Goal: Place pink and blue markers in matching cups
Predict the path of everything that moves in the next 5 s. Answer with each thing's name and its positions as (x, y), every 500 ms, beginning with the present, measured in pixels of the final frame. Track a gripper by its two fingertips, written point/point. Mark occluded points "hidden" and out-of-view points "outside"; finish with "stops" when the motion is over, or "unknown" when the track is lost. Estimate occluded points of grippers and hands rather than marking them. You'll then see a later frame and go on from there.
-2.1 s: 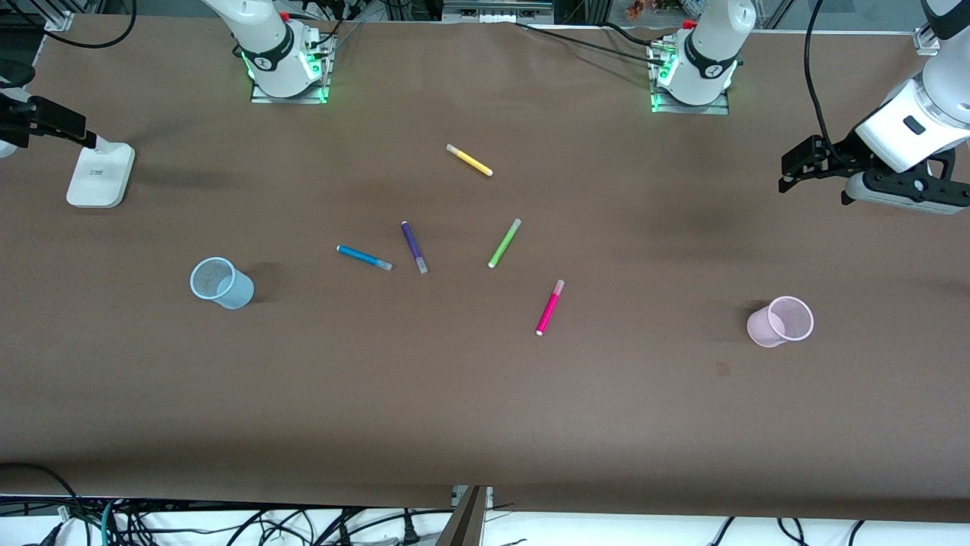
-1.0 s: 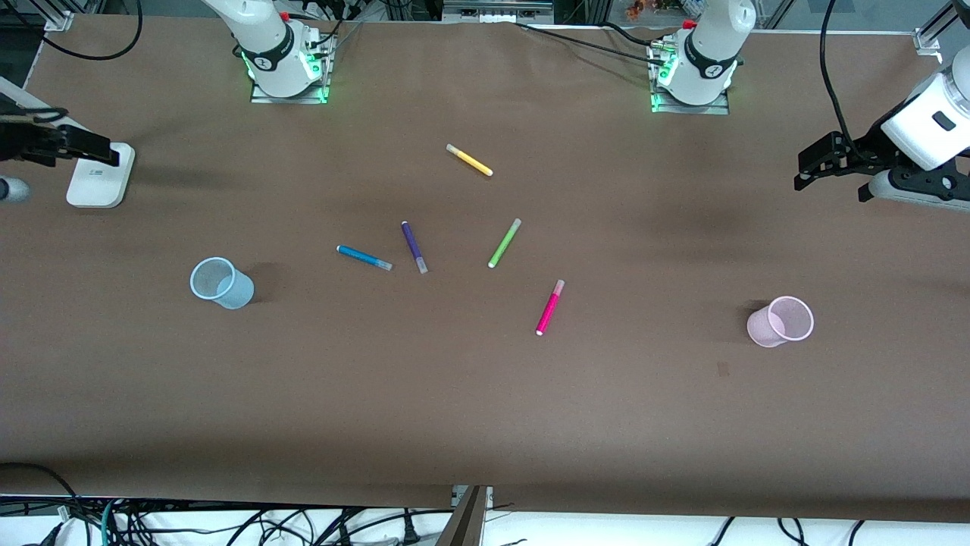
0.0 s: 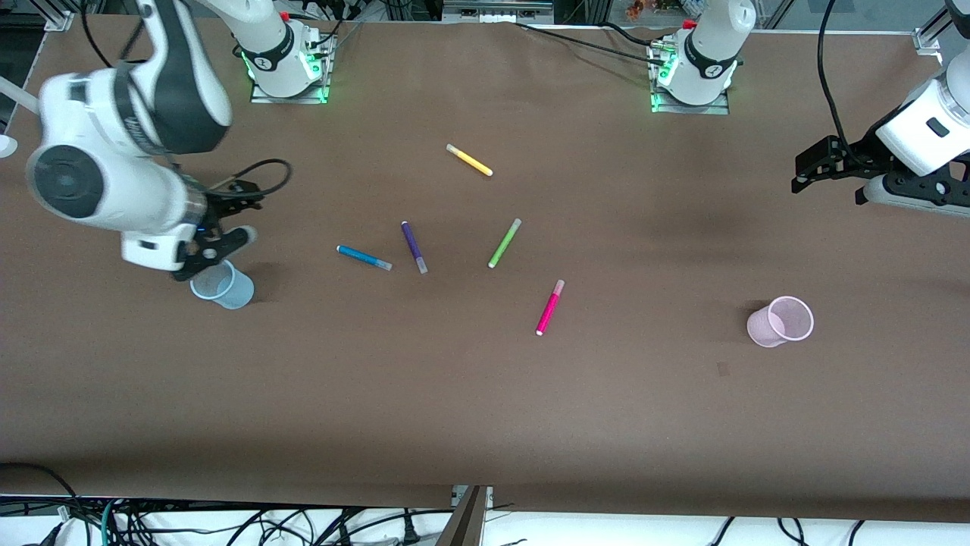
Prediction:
blue marker: (364, 258) (364, 258) (364, 258) hidden hidden hidden hidden hidden hidden (272, 265) (232, 260)
robot's left gripper: (795, 186)/(856, 195) (795, 186)/(856, 195) (795, 186)/(856, 195) (795, 186)/(856, 195) (795, 186)/(856, 195) (776, 189)/(835, 200) (644, 249)/(693, 260) (583, 279)/(626, 290) (557, 287)/(597, 299) (549, 286)/(588, 296) (539, 278)/(576, 289)
robot's right gripper: (213, 232)/(256, 206) (291, 246)/(323, 213) (330, 266)/(357, 234) (349, 278)/(372, 246) (359, 280)/(382, 248) (366, 280)/(386, 250) (371, 275)/(383, 257) (376, 271)/(380, 265) (349, 288)/(353, 282) (281, 273)/(284, 265) (244, 267)/(245, 259)

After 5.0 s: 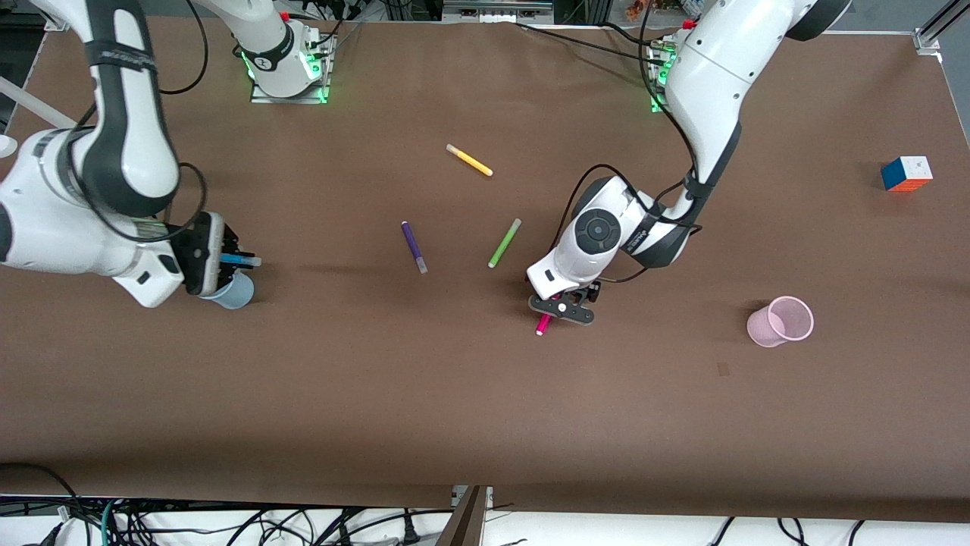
blue marker: (233, 259) (214, 267) (209, 273) (211, 275) (214, 277) (221, 283) stops
pink marker: (550, 308) (550, 308) (580, 312) hidden hidden hidden hidden hidden hidden (790, 320) (790, 320)
robot's left gripper: (540, 278)/(577, 289) (552, 286)/(571, 291) (581, 286)/(588, 288) (684, 243)/(692, 248) (831, 248)/(839, 255) (868, 277)/(874, 285) (846, 290)/(852, 297) (830, 285)/(850, 312) (793, 285)/(840, 317) (756, 251)/(816, 266) (752, 200)/(812, 207)
robot's right gripper: (247, 266)/(248, 258) (232, 273)/(233, 265) (227, 274)/(227, 266) (225, 274)/(225, 266) (225, 278)/(225, 260) (194, 286)/(196, 239) (139, 263)/(149, 219) (97, 239)/(119, 204) (70, 201)/(117, 181) (101, 160)/(157, 151) (54, 135)/(117, 131)

